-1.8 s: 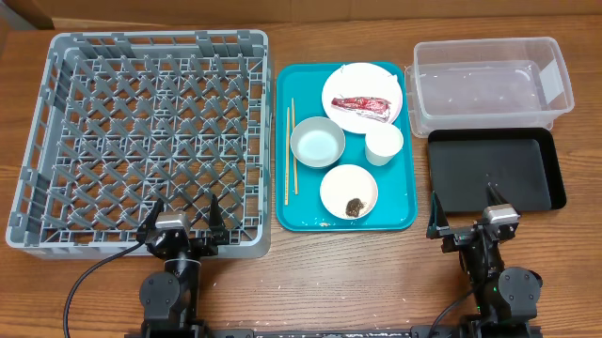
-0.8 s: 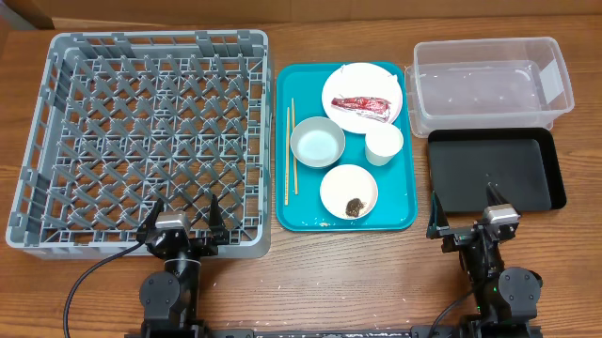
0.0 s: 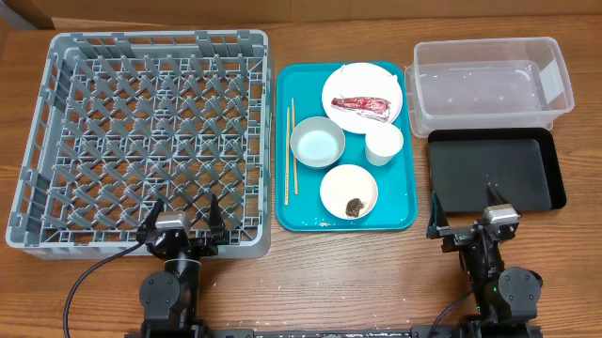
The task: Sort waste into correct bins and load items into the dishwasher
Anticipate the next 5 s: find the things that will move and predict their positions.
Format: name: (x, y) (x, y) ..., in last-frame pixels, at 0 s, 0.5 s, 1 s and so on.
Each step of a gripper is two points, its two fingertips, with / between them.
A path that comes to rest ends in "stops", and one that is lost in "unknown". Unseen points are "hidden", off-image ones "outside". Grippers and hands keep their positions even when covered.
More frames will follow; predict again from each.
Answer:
white paper napkin: (366, 92) (366, 92) (366, 92) (366, 92) (366, 92) (366, 92) (364, 89) (363, 87) (383, 76) (424, 50) (446, 75)
robot's left gripper: (163, 201)/(212, 196) (157, 196)/(208, 191) (151, 193)/(204, 188) (123, 185)/(184, 178) (124, 164)/(184, 156) (140, 190)/(196, 182) (149, 216)/(202, 209) (148, 232)/(202, 224) stops
robot's right gripper: (434, 193)/(486, 185) (432, 192)/(484, 182) (428, 194)/(479, 181) (444, 170)/(505, 149) (423, 62)/(474, 49) (343, 72)/(382, 54) (350, 96)/(384, 76) (356, 100)/(371, 92) (368, 78)/(369, 78) (430, 48)/(430, 48) (448, 63)/(486, 81)

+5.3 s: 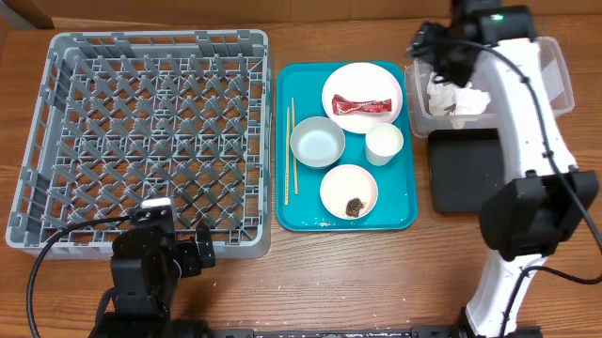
red wrapper: (361, 105) (361, 105) (360, 109) (398, 102) (452, 89) hidden (453, 89) stops
pale pink bowl: (349, 192) (349, 192) (349, 192) (349, 192) (349, 192) (349, 192) (349, 192) (348, 192) (347, 193) (347, 193) (361, 191)
white rice: (349, 195) (349, 195) (349, 195) (349, 195) (349, 195) (349, 195) (349, 195) (348, 196) (347, 197) (347, 197) (361, 195)
robot's right gripper: (408, 54)/(440, 73) (355, 75)/(376, 98) (362, 102)/(369, 110) (478, 45)/(479, 45) (475, 63)/(498, 88) (421, 69)/(459, 85) (334, 157)/(367, 155) (327, 200)/(341, 196) (326, 205)/(342, 198) (315, 200)/(328, 196) (329, 205)/(329, 205)

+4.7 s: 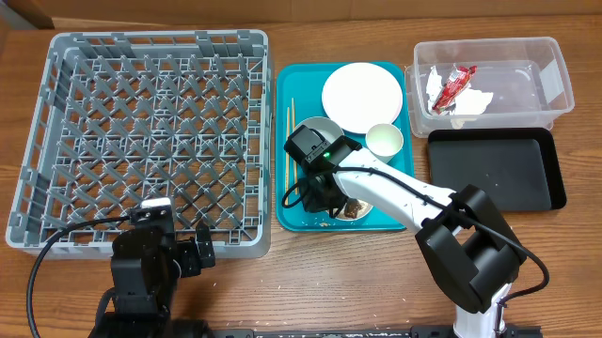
pale pink bowl: (348, 193) (373, 189) (455, 146) (456, 150) (474, 147) (479, 143) (482, 140) (477, 146) (436, 160) (393, 175) (358, 188)
brown food scrap: (353, 208) (373, 202) (461, 163) (459, 172) (460, 179) stops
white rice: (348, 197) (373, 192) (461, 158) (466, 180) (469, 176) (472, 182) stops
robot's right gripper: (321, 203)/(324, 202) (346, 187)/(346, 187) (441, 138)/(441, 138) (446, 143)/(446, 143) (485, 133)/(485, 134) (494, 127)/(494, 127) (496, 124)/(495, 124) (482, 141)/(482, 141) (400, 156)/(400, 156) (340, 187)/(340, 187) (326, 192)/(340, 191)

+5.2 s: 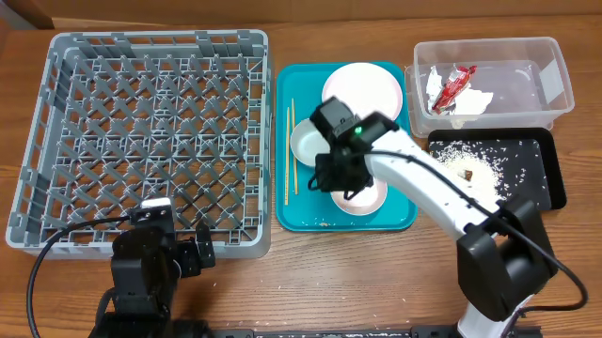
white cup: hidden (384, 144) (384, 144) (384, 144) (384, 144) (384, 144) (386, 132) (372, 117) (332, 124) (293, 131) (281, 99)
robot's left gripper: (147, 232)/(200, 224) (147, 232)/(200, 224) (147, 231)/(200, 223) (173, 208)/(221, 202) (196, 178)/(238, 169) (201, 155)/(243, 142) (206, 157)/(242, 145) (275, 135)/(287, 127) (293, 145)/(294, 135) (294, 145)/(293, 137) (283, 103)/(282, 103)
robot's right gripper: (326, 185)/(340, 185) (386, 126)/(407, 133) (392, 136)/(412, 144) (394, 136)/(414, 143) (392, 132)/(412, 139) (389, 147)/(407, 154) (395, 158)/(395, 158) (367, 124)/(367, 124) (312, 133)/(312, 133) (297, 140)/(297, 140) (327, 115)/(343, 130)

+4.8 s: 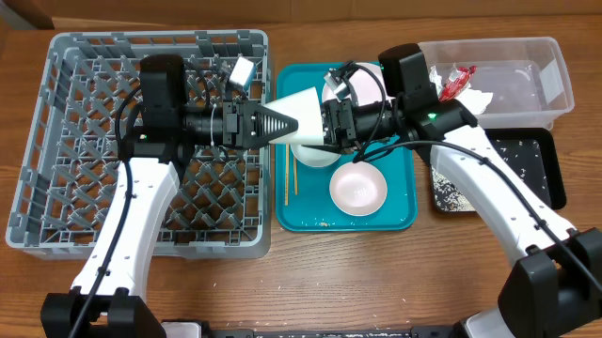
white cup: (296, 117) (252, 71) (240, 133) (239, 197) (237, 221) (236, 226) (236, 226) (236, 226) hidden hidden hidden
robot's left gripper: (294, 130)/(293, 126) (243, 87)/(253, 77) (200, 152)/(228, 143) (217, 217)/(244, 211) (222, 232)/(252, 224) (216, 209)/(254, 200) (248, 145)/(291, 147) (299, 148)/(334, 157) (324, 183)/(345, 185) (328, 189)/(336, 190) (331, 186)/(338, 186)
robot's right gripper: (293, 137)/(303, 143) (367, 139)/(399, 156) (378, 143)/(416, 157) (379, 146)/(417, 159) (379, 148)/(417, 161) (380, 144)/(419, 158) (406, 114)/(454, 126) (414, 127)/(464, 139) stops

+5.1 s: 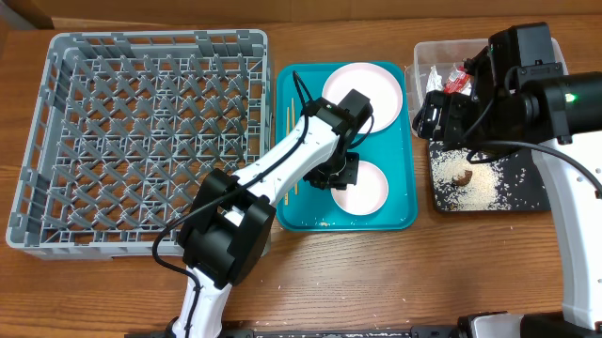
pale pink bowl: (360, 188) (363, 188) (346, 179) (274, 112) (238, 59) (221, 47) (210, 57) (206, 63) (215, 59) (222, 57) (224, 59)
robot's left gripper: (331, 185)/(338, 186) (335, 185)/(335, 185) (320, 186)/(320, 186) (246, 117)/(246, 117) (215, 80)/(215, 80) (193, 34)/(193, 34) (201, 56)/(201, 56) (201, 57)/(201, 57) (206, 58)/(206, 58) (206, 56)/(206, 56) (214, 62)/(218, 62)

